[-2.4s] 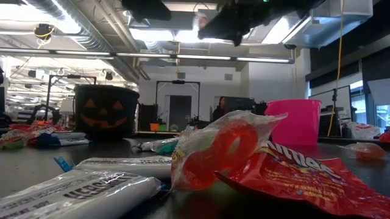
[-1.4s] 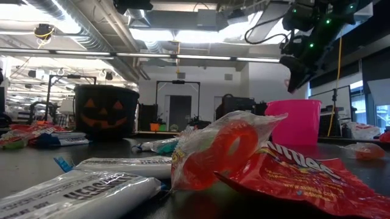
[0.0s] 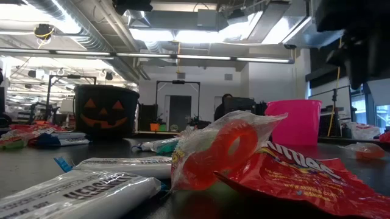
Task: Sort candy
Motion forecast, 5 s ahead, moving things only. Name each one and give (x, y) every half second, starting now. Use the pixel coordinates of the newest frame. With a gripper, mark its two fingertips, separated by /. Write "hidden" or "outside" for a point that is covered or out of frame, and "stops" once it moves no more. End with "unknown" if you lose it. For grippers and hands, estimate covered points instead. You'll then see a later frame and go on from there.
red Skittles packet: (386, 137) (386, 137) (385, 133) (369, 114) (283, 37) (225, 13) (208, 12) (204, 8) (112, 3) hidden hidden
orange gummy in clear wrapper: (365, 151) (365, 151) (365, 151) (357, 150) stops
left gripper: (152, 8)/(122, 14) (150, 13)/(122, 19) (149, 22)/(121, 28) (151, 24)/(122, 28) (174, 16)/(166, 6) (196, 12)/(190, 0) (204, 14)/(200, 4) (202, 13)/(199, 6) (116, 9)/(113, 2) outside outside
right gripper: (328, 61)/(355, 89) (384, 106)/(389, 116) (389, 124)/(389, 130) (379, 116)/(384, 121) (285, 32)/(289, 37) (227, 6)/(231, 12) (212, 7)/(216, 12) (212, 4)/(216, 13) (218, 1)/(221, 4) (218, 0)/(220, 5) (218, 0)/(220, 8)

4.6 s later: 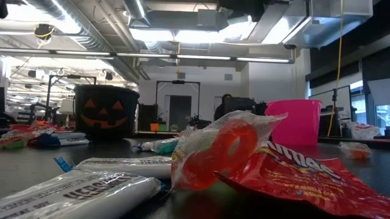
orange gummy in clear wrapper: (355, 150) (355, 150) (355, 150) (355, 150) (355, 150) (356, 151) (350, 150) (321, 138) (311, 118) (301, 97) hidden
left gripper: outside outside outside outside (116, 0)/(110, 0) (122, 4)/(115, 0) (124, 7)/(116, 0) stops
right gripper: (218, 0)/(220, 6) (218, 0)/(220, 8) (219, 2)/(221, 10) (265, 60)/(267, 65) (308, 112)/(320, 103) (343, 140)/(358, 134) (344, 145)/(354, 146) (321, 131)/(326, 134) (312, 112)/(317, 114) (303, 93)/(307, 94) (292, 83)/(298, 85)

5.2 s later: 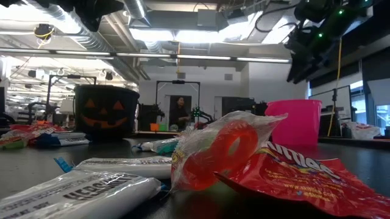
red candy packet: hidden hidden hidden hidden hidden hidden (204, 63) hidden (175, 4) stops
left gripper: (124, 7)/(116, 0) (124, 7)/(116, 0) (124, 7)/(116, 0) (124, 7)/(116, 0) (124, 7)/(116, 0) (124, 7)/(116, 0) (124, 6)/(116, 0) (130, 2)/(121, 0) (147, 4)/(140, 0) (160, 4)/(155, 0) (168, 0)/(163, 0)
right gripper: (288, 82)/(295, 83) (259, 79)/(264, 84) (231, 77)/(233, 85) (237, 114)/(247, 117) (241, 141)/(257, 144) (239, 132)/(246, 134) (216, 66)/(219, 71) (191, 8)/(193, 12) (183, 3)/(185, 7) (179, 4)/(182, 10) (179, 2)/(181, 8)

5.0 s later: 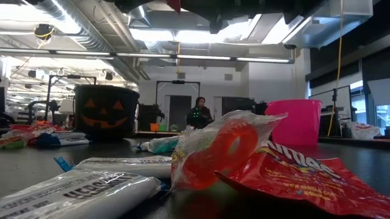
left gripper: (168, 0)/(163, 0) (170, 0)/(167, 0) outside outside outside outside outside outside outside (89, 0)/(82, 0) (107, 9)/(99, 0)
right gripper: (179, 2)/(181, 8) (180, 0)/(182, 7) (182, 1)/(185, 10) (184, 3)/(188, 14) (186, 5)/(191, 17) (192, 19)/(195, 31) (206, 83)/(214, 92) (216, 131)/(229, 135) (220, 142)/(230, 144) (229, 139)/(235, 141) (225, 126)/(229, 128)

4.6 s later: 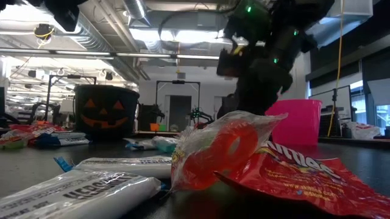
red wrapped candy: hidden (208, 127) (193, 76) (173, 37) (174, 29) (171, 26) (107, 3) (11, 6) hidden hidden hidden
left gripper: (89, 0)/(82, 0) (112, 11)/(104, 0) (131, 46)/(127, 26) (149, 56)/(150, 32) (160, 49)/(163, 29) (163, 26)/(163, 19) (102, 5)/(99, 0) (5, 5)/(2, 0) outside outside outside
right gripper: (232, 139)/(236, 141) (223, 123)/(227, 125) (208, 66)/(211, 69) (188, 31)/(191, 35) (186, 26)/(188, 30) (185, 29)/(188, 34) (197, 32)/(200, 44) (197, 32)/(200, 44) (197, 33)/(201, 45) (200, 39)/(204, 49) (215, 61)/(220, 69)

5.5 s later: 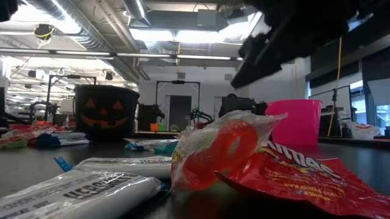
green gummy in clear wrapper: hidden hidden hidden hidden (211, 146) (200, 89) (245, 76) (280, 65) hidden hidden hidden
red ring gummies in clear wrapper: (221, 151) (221, 151) (221, 151) (216, 161) (211, 171) stops
red Skittles packet: (303, 180) (303, 180) (303, 180) (304, 176) (305, 170) stops
white Hershey's bar: (78, 195) (78, 195) (78, 195) (70, 195) (62, 195) stops
right gripper: (231, 83)/(235, 88) (224, 102)/(233, 99) (218, 124)/(231, 120) (226, 144)/(236, 145) (235, 156)/(241, 158) (214, 96)/(219, 100) (254, 79)/(258, 83) (288, 68)/(291, 71) (293, 80)/(298, 82) (264, 56)/(288, 59) (234, 51)/(260, 58)

